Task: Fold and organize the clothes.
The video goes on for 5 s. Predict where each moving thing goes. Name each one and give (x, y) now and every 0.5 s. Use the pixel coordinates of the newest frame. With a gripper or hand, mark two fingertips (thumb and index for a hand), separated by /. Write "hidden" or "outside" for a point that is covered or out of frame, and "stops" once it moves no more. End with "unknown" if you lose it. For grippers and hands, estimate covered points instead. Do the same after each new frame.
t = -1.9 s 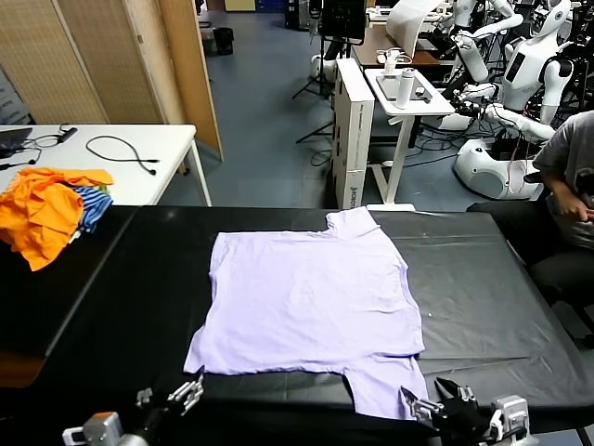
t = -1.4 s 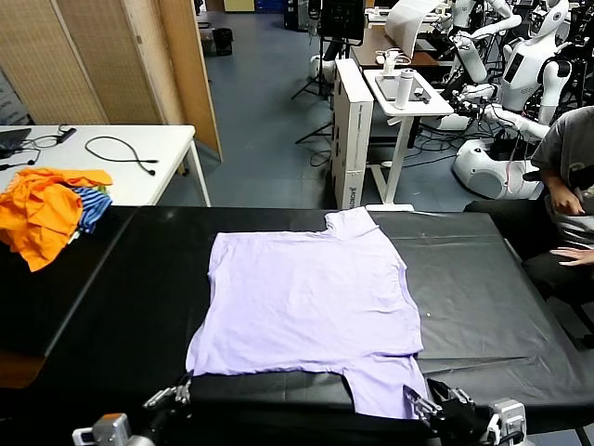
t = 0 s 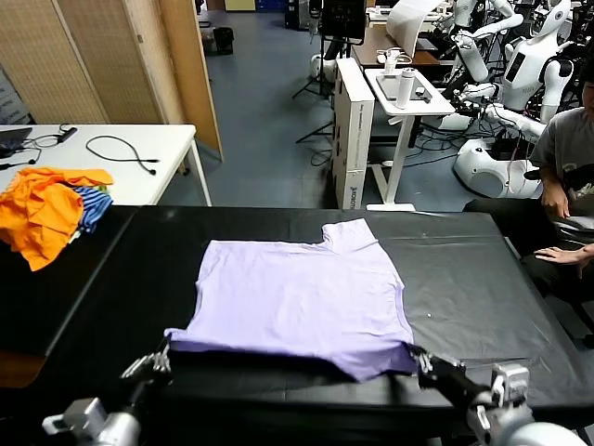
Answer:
lavender T-shirt: (300, 297) (302, 294) (304, 291) (304, 291) (304, 291) (300, 298) (295, 308) (291, 315) (289, 321) stops
hand on the right: (553, 249)/(535, 252) (553, 249)/(535, 252) (553, 249)/(535, 252) (553, 249)/(535, 252) (553, 249)/(534, 252) (553, 249)/(534, 252) (553, 249)/(534, 252) outside outside outside (591, 237)/(589, 243)
robot's left gripper: (177, 327)/(181, 326) (194, 299)/(198, 299) (182, 300)/(204, 299) (170, 321)/(207, 320) (176, 326)/(210, 325) (193, 329)/(196, 329) (170, 354)/(174, 354) (158, 380)/(163, 380) (130, 374)/(175, 375) (145, 312)/(183, 307) (167, 271)/(199, 266)
robot's right gripper: (400, 316)/(397, 316) (389, 296)/(386, 297) (404, 305)/(379, 308) (415, 340)/(379, 346) (407, 344)/(381, 349) (399, 350)/(395, 351) (399, 359)/(395, 360) (402, 380)/(390, 385) (413, 364)/(374, 378) (407, 273)/(372, 280) (389, 246)/(358, 252)

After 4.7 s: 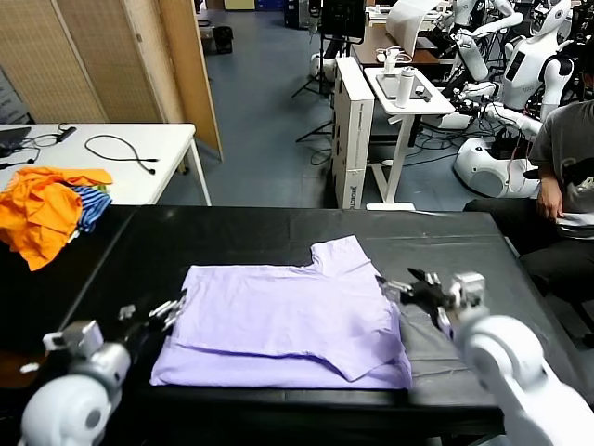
lavender T-shirt: (288, 323) (288, 323) (288, 323) (289, 323) (289, 324) (288, 324) (283, 325) (283, 336) (286, 342) stops
robot's left gripper: (158, 289)/(194, 284) (172, 266)/(204, 261) (182, 265)/(213, 262) (194, 270)/(204, 270) (200, 272)/(203, 272) (194, 271)/(197, 271) (177, 264)/(180, 264) (181, 290)/(185, 290) (176, 322)/(179, 322) (157, 338)/(184, 340) (147, 316)/(186, 315)
robot's right gripper: (398, 254)/(365, 260) (386, 243)/(356, 249) (381, 246)/(352, 252) (369, 252)/(354, 255) (367, 251)/(364, 252) (372, 248)/(369, 248) (379, 254)/(376, 255) (388, 294)/(385, 295) (396, 327)/(393, 328) (402, 313)/(377, 319) (400, 276)/(368, 280)

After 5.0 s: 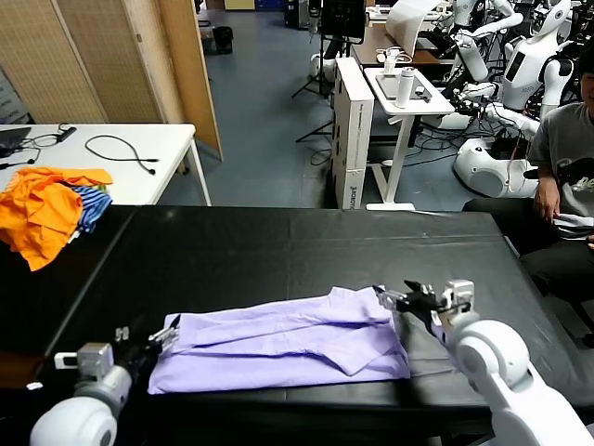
lavender T-shirt: (284, 344) (284, 344) (284, 343) (283, 341) (282, 339) (281, 338) (281, 338) (278, 338) (266, 335) (249, 331) (251, 329)
hand on the left: (558, 209)/(552, 221) (558, 209)/(551, 221) (557, 209)/(551, 221) (558, 209)/(551, 221) (557, 209)/(551, 221) (558, 202)/(555, 212) (558, 191)/(555, 201) (556, 183)/(552, 193) stops
robot's left gripper: (147, 316)/(186, 315) (157, 319)/(193, 316) (176, 320)/(187, 320) (188, 300)/(191, 300) (171, 297)/(200, 298) (159, 314)/(193, 311) (161, 330)/(194, 324) (182, 327)/(186, 326) (130, 303)/(135, 304) (170, 301)/(176, 301) (252, 305)/(257, 305)
robot's right gripper: (400, 276)/(368, 280) (389, 280)/(358, 283) (378, 289)/(368, 290) (378, 296)/(375, 296) (399, 289)/(366, 292) (411, 290)/(377, 293) (412, 291)/(378, 294) (412, 291)/(378, 294) (413, 293)/(379, 295) (419, 293)/(385, 295) (417, 298)/(382, 301)

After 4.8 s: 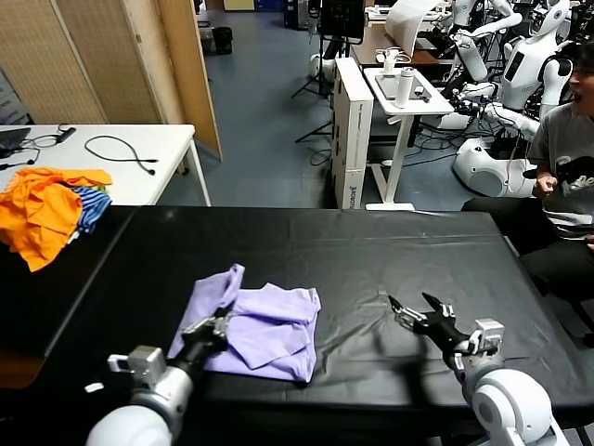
lavender T-shirt: (249, 329) (255, 330) (259, 330) (262, 332) (263, 333) (263, 333) (263, 333) (264, 333) (213, 324) (128, 302) (168, 314)
robot's left gripper: (231, 304)/(236, 304) (269, 305)/(273, 306) (291, 320)/(297, 321) (274, 304)/(311, 308) (224, 292)/(261, 294) (200, 304)/(234, 302) (197, 318)/(227, 311) (216, 320)/(228, 316) (180, 305)/(184, 305) (85, 262)/(91, 263) (211, 307)/(215, 307)
robot's right gripper: (419, 293)/(384, 296) (415, 303)/(380, 306) (404, 304)/(370, 309) (366, 308)/(334, 318) (334, 327)/(303, 347) (330, 303)/(298, 319) (345, 296)/(312, 309) (346, 294)/(313, 307) (358, 294)/(325, 304) (360, 298)/(327, 307) (362, 303)/(330, 311)

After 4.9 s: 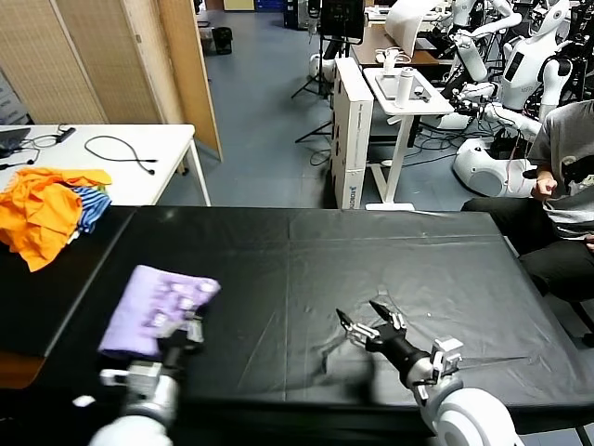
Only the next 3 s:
lavender T-shirt: (156, 312) (215, 321) (220, 324) (249, 326) (265, 325) (272, 324) (279, 322)
hand on the left: (555, 184)/(550, 193) (555, 184)/(550, 193) (556, 184)/(551, 193) (556, 187)/(549, 194) (551, 184)/(544, 191) (544, 179)/(536, 185) (536, 173)/(528, 179)
robot's left gripper: (180, 298)/(185, 298) (272, 310)/(279, 311) (223, 280)/(263, 287) (192, 273)/(235, 278) (182, 282)/(222, 282) (172, 288)/(211, 286) (161, 327)/(203, 326)
robot's right gripper: (365, 302)/(332, 310) (344, 314)/(313, 321) (296, 326)/(266, 331) (276, 335)/(272, 336) (335, 325)/(329, 326) (379, 301)/(346, 310) (404, 299)/(365, 311)

